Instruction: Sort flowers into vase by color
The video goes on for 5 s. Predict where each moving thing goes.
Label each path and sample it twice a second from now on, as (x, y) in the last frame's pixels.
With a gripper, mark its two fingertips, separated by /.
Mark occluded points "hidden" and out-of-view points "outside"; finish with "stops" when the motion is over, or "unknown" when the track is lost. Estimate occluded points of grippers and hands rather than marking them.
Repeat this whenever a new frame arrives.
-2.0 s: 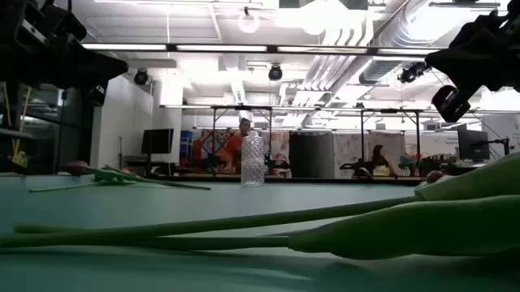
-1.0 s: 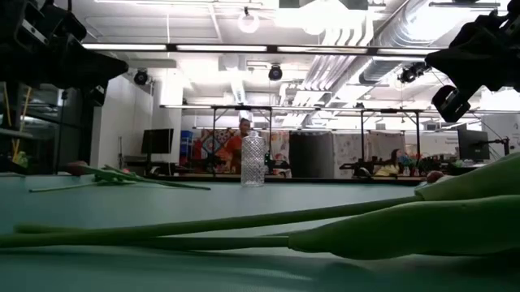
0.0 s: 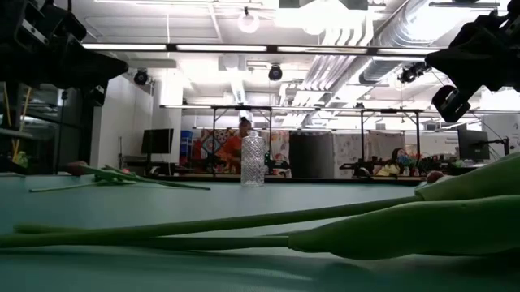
dark red tulip with green leaves: (440, 187) (440, 187) (440, 187) (440, 187) (440, 187) (440, 187) (440, 187) (440, 187) (429, 187) (412, 190) (408, 190)
red flower with dark stem and pale leaves: (443, 189) (443, 189) (443, 189) (443, 189) (443, 189) (443, 189) (443, 189) (443, 189) (434, 189) (428, 187) (426, 187)
robot's right gripper: (426, 61)/(426, 61) (421, 61)/(420, 61) (388, 26)/(388, 27) (384, 121)/(386, 121) (410, 161)/(443, 160) (410, 182)/(436, 180) (423, 180)/(448, 176) (422, 195)/(447, 194) (413, 182)/(437, 180) (406, 190)/(431, 191) (388, 177)/(411, 181)

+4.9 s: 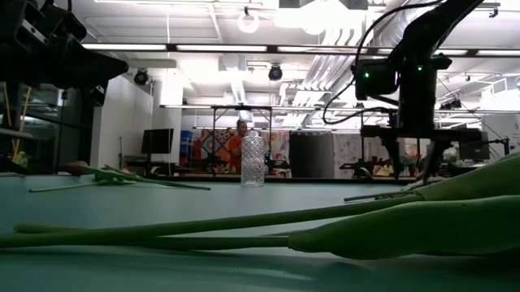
dark red tulip with green leaves: (408, 190) (410, 191) (411, 191) (412, 191) (413, 191) (411, 191) (395, 175) (351, 110) (317, 93) (282, 75) (255, 63)
red flower with dark stem and pale leaves: (426, 187) (426, 187) (426, 187) (426, 187) (426, 187) (425, 188) (418, 189) (407, 189) (399, 188) (391, 188) (385, 187)
robot's right gripper: (397, 179)/(421, 181) (387, 184)/(410, 187) (398, 175)/(421, 178) (392, 180)/(415, 183) (397, 178)/(421, 181) (394, 186)/(418, 189) (400, 194)/(410, 195) (329, 112)/(329, 112) (305, 28)/(305, 28) (261, 48)/(261, 48) (255, 60)/(255, 60)

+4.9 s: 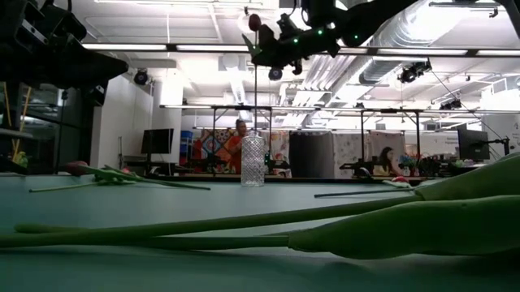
dark red tulip with green leaves: (255, 62) (255, 68) (258, 75) (265, 85) (269, 91) stops
red flower with dark stem and pale leaves: (385, 187) (385, 187) (385, 187) (385, 187) (385, 187) (385, 187) (385, 187) (396, 190) (409, 192) (417, 194) (417, 194)
robot's right gripper: (255, 60)/(255, 60) (255, 68)/(255, 68) (256, 64)/(260, 68) (268, 70)/(280, 78) (315, 91)/(325, 99) (384, 160)/(410, 159) (393, 182)/(418, 183) (385, 174)/(386, 174) (338, 70)/(338, 70) outside outside

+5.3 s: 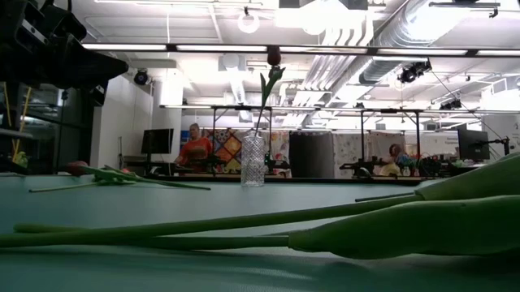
robot's right gripper: outside outside outside outside outside outside outside/(201, 29) outside outside outside/(458, 133) (327, 150)/(315, 162)

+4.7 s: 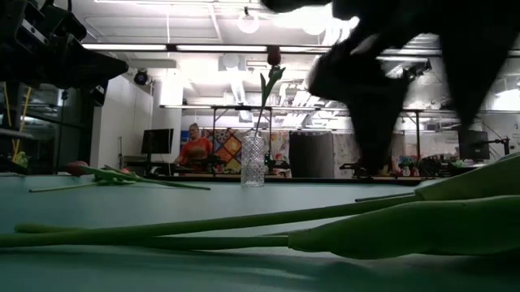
bright red tulip with green leaves: (382, 230) (382, 230) (382, 230) (382, 221) (382, 212) (382, 210) (390, 214) (392, 212) stops
dark purple tulip with green leaves: (349, 206) (349, 206) (349, 206) (355, 201) (360, 196) stops
robot's left gripper: (128, 68)/(128, 68) (128, 68)/(128, 68) (128, 68)/(128, 68) (128, 68)/(128, 68) (128, 68)/(128, 68) (128, 68)/(128, 68) (128, 68)/(128, 68) (128, 68)/(128, 68) (128, 68)/(128, 68) (131, 15)/(130, 15) (180, 25)/(178, 10)
robot's right gripper: (440, 118)/(375, 158) (347, 73)/(332, 127) outside outside/(435, 182) (337, 133)/(322, 153) (295, 58)/(304, 112) (320, 184)/(337, 192) (381, 205)/(376, 205) (359, 133)/(345, 150) (444, 58)/(408, 77) outside

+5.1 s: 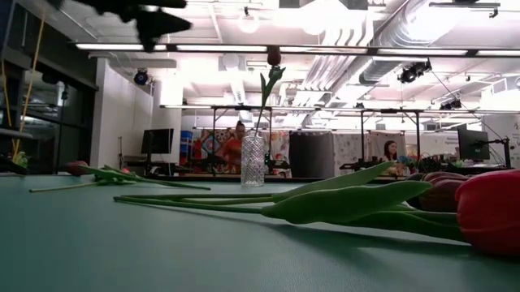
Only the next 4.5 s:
bright red tulip with green leaves: (392, 210) (392, 210) (392, 210) (392, 210) (383, 163) (290, 63) (140, 6) hidden hidden hidden
robot's left gripper: (194, 26)/(189, 6) (263, 13)/outside (299, 89)/(258, 66) (306, 195)/(279, 200) (306, 201)/(305, 201) (300, 35)/(300, 35) outside outside outside outside

